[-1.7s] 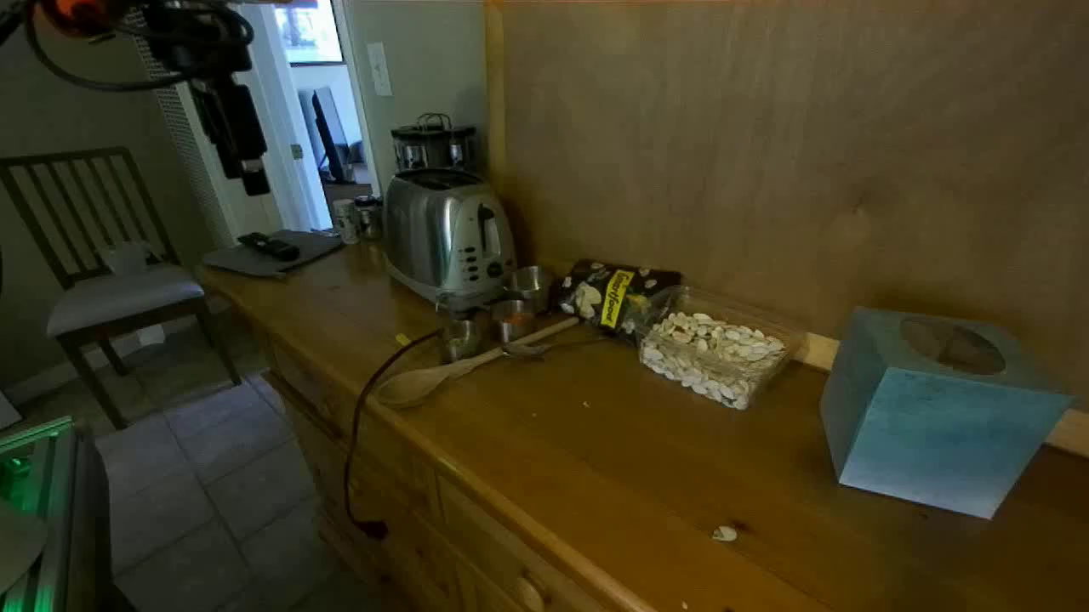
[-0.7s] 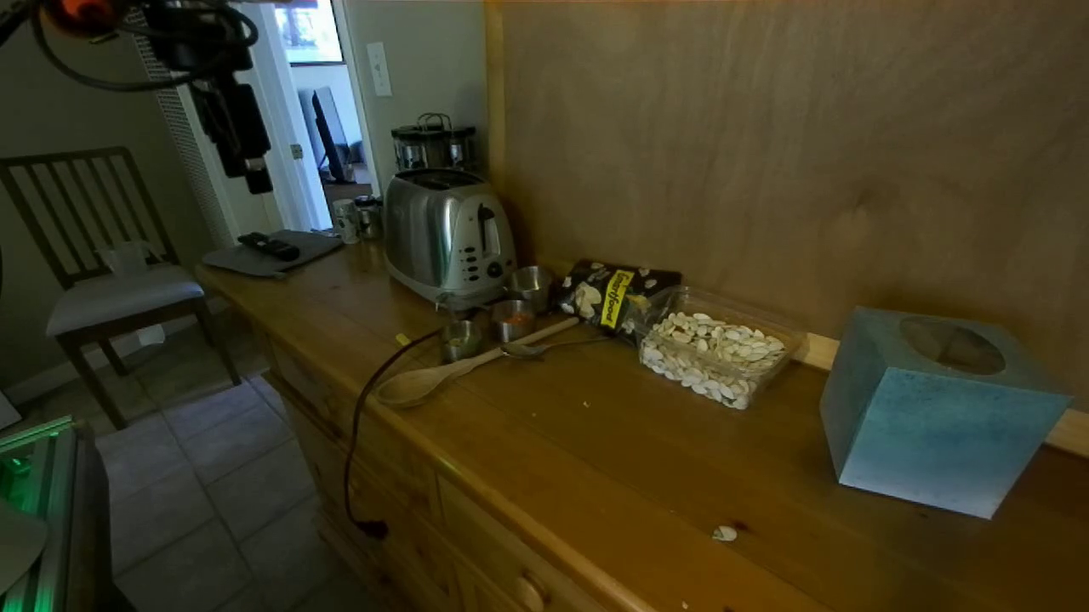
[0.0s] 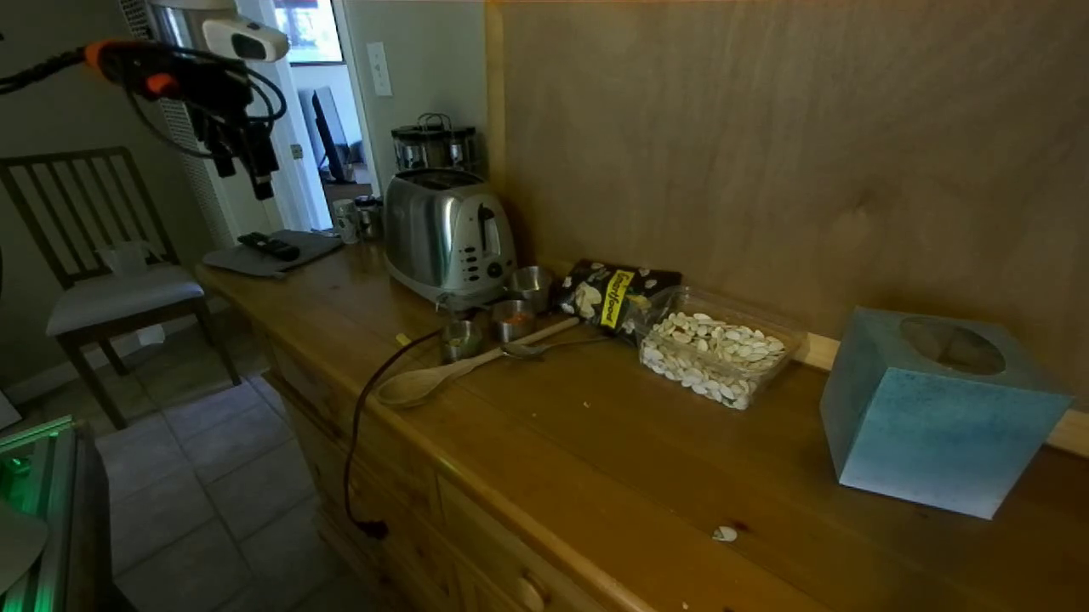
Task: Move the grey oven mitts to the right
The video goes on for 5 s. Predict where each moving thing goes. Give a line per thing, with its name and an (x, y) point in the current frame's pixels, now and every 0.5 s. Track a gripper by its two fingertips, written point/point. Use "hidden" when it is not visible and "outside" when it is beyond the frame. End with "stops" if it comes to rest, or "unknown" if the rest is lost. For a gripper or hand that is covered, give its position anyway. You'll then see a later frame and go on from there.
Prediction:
gripper: (266, 198)/(232, 177) (284, 219)/(251, 194) (283, 218)/(250, 193) (283, 245)/(250, 217) (292, 259)/(259, 228) (303, 265)/(269, 235) (309, 274)/(275, 245) (304, 277)/(269, 248) (297, 280)/(261, 253) (288, 278)/(260, 257) (285, 275)/(261, 258)

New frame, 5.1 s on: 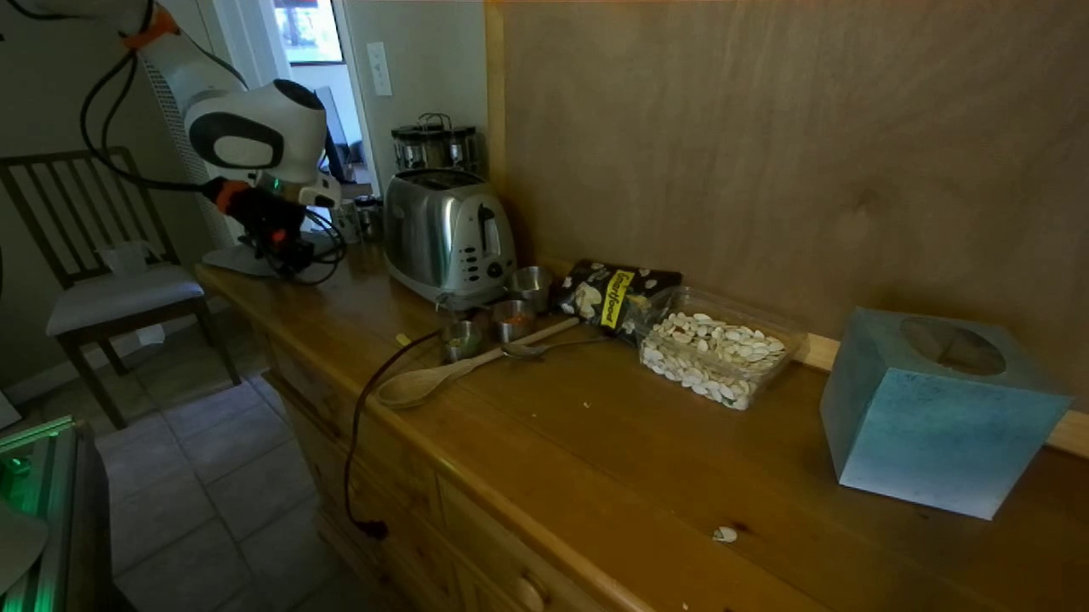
grey oven mitt: (272, 253) (272, 253) (272, 253) (272, 253) (272, 253) (273, 254) (275, 255) (280, 256) (291, 259) (304, 263) (316, 269)
gripper: (284, 275)/(262, 259) (280, 271)/(266, 261) (280, 272)/(265, 261) (281, 273)/(266, 262) (280, 271)/(269, 263) (276, 268)/(275, 267) (279, 268)/(278, 267) (286, 272)/(284, 270) (294, 276)/(292, 275) (299, 280)/(298, 279) (310, 287)/(309, 286)

